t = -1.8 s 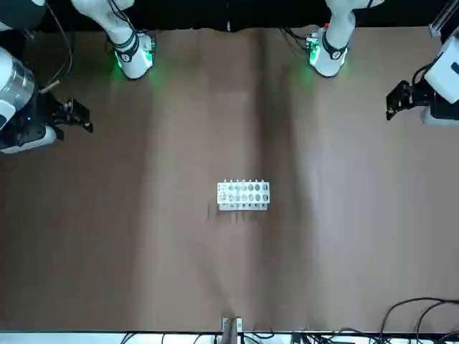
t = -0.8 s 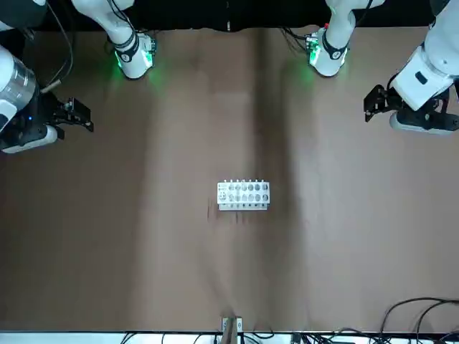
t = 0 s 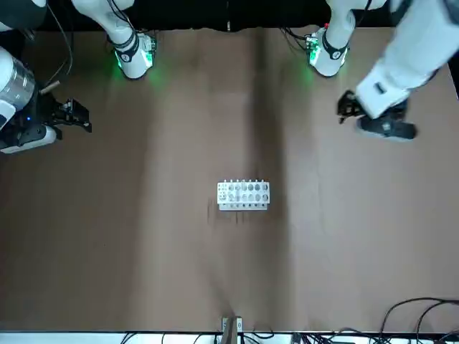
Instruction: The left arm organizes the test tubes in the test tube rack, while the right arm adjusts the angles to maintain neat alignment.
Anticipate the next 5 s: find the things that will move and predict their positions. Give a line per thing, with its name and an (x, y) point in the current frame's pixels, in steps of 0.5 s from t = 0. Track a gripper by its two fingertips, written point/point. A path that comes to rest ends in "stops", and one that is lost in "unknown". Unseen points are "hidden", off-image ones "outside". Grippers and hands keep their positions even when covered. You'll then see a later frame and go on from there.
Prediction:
right gripper: (361, 130)/(389, 135) (308, 136)/(332, 139) (259, 141)/(280, 141) (245, 144)/(265, 142) (231, 146)/(250, 143) (235, 167)/(253, 165) (237, 180)/(253, 179) (237, 183)/(252, 183) (238, 187)/(253, 187) (239, 190)/(253, 190) (239, 191)/(253, 191)

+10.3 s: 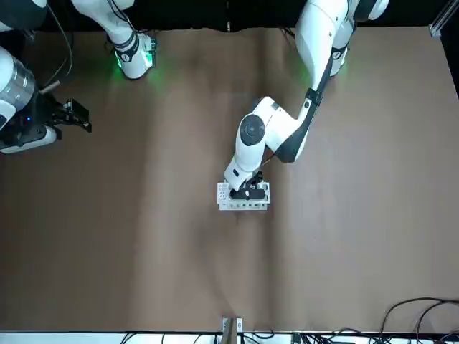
right gripper: (245, 194)/(249, 194) (245, 195)/(250, 195) (245, 194)/(250, 194) (246, 190)/(250, 190) (247, 185)/(251, 185) (248, 181)/(252, 181) (250, 182)/(254, 182) (253, 184)/(257, 184) (255, 186)/(260, 186) (255, 189)/(260, 189) (255, 192)/(259, 192)

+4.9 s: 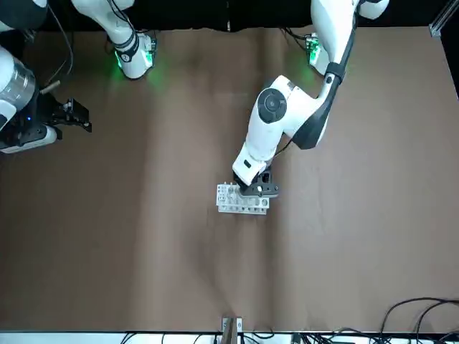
left gripper: (34, 145)/(60, 136) (34, 145)/(60, 136) (34, 145)/(60, 136) (34, 145)/(60, 136) (34, 145)/(60, 136) (35, 145)/(60, 136) (36, 145)/(62, 135) (65, 147)/(90, 134) (141, 170)/(160, 156) (197, 176)/(213, 167) (201, 190)/(218, 186)
right gripper: (255, 192)/(259, 192) (254, 193)/(258, 193) (253, 194)/(258, 194) (252, 195)/(257, 195) (251, 196)/(257, 196) (247, 197)/(263, 197) (263, 204)/(282, 203) (339, 179)/(363, 184) (386, 145)/(415, 148) (388, 147)/(417, 150) (394, 143)/(422, 143)

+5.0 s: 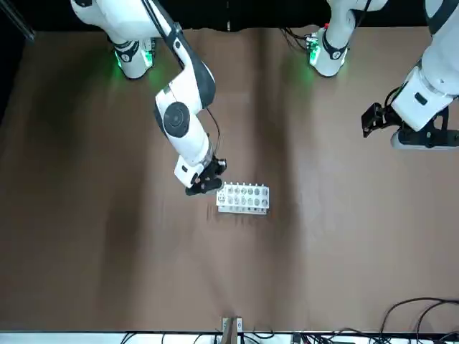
left gripper: (201, 190)/(218, 186) (206, 196)/(222, 194) (209, 197)/(223, 194) (211, 197)/(224, 195) (216, 197)/(223, 196) (219, 196)/(223, 195) (220, 193)/(224, 193) (220, 192)/(225, 192) (219, 193)/(227, 193) (215, 189)/(230, 189) (198, 180)/(216, 180)

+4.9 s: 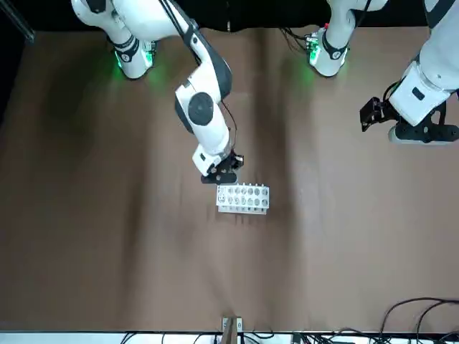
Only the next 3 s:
left gripper: (214, 180)/(231, 179) (156, 182)/(176, 181) (99, 178)/(122, 176) (55, 165)/(81, 161) (46, 150)/(72, 144) (40, 141)/(66, 133) (40, 141)/(67, 133)

